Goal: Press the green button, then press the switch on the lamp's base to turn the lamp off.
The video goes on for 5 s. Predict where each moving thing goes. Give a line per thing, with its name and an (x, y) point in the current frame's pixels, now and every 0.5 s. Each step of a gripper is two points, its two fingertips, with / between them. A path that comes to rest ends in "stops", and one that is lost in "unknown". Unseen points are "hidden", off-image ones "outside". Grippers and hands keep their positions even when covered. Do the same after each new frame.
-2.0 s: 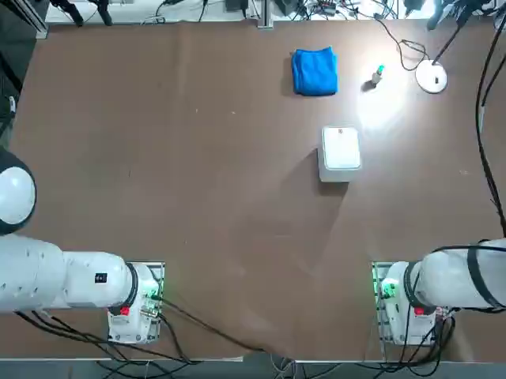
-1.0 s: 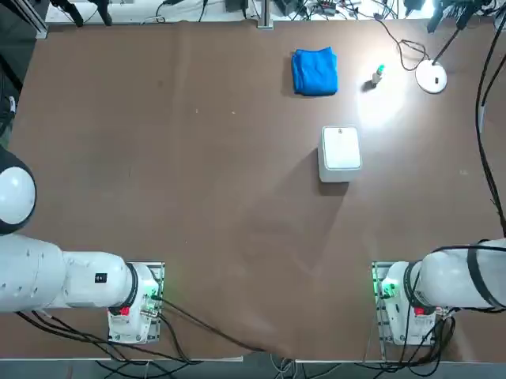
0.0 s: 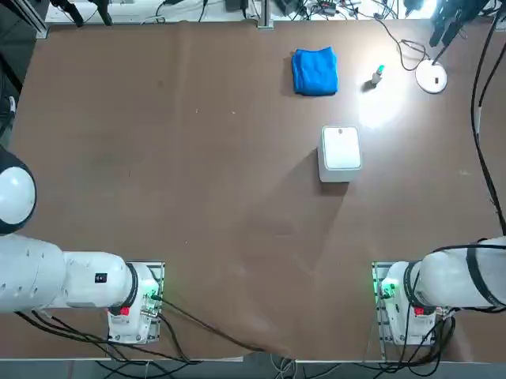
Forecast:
right gripper: (432, 45)/(445, 44) (432, 49)/(438, 49) (420, 46)/(425, 47) (402, 51)/(406, 52) (386, 56)/(390, 57) (381, 62)/(384, 63) stops

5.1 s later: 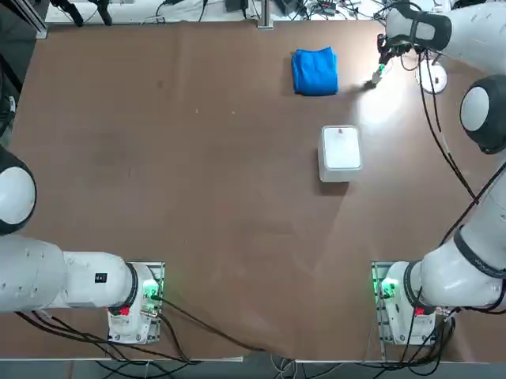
right gripper: (380, 64)/(384, 65) (391, 51)/(395, 51) (406, 53)/(411, 54) (433, 65)/(438, 66) (448, 93)/(453, 93) (452, 99)/(457, 100) (450, 91)/(455, 92) (443, 84)/(446, 84) (438, 81)/(442, 82) stops

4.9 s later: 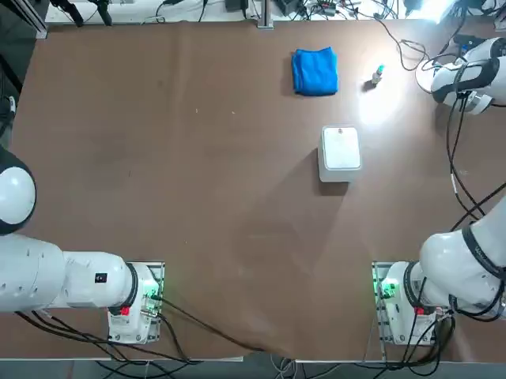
right gripper: (436, 80)/(440, 81) (437, 78)/(440, 79) (436, 80)/(439, 81) (435, 79)/(438, 80) (434, 80)/(437, 81) (434, 80)/(437, 81) (434, 80)/(437, 81) (434, 80)/(437, 81) (436, 80)/(439, 82) (442, 95)/(451, 97) (440, 75)/(460, 75)

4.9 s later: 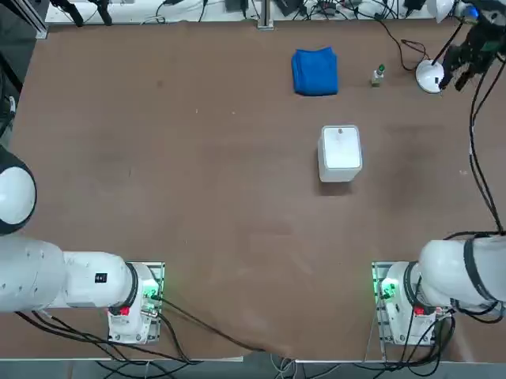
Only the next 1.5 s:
right gripper: (441, 87)/(459, 88) (436, 38)/(466, 35) (426, 32)/(455, 29) (416, 26)/(444, 23)

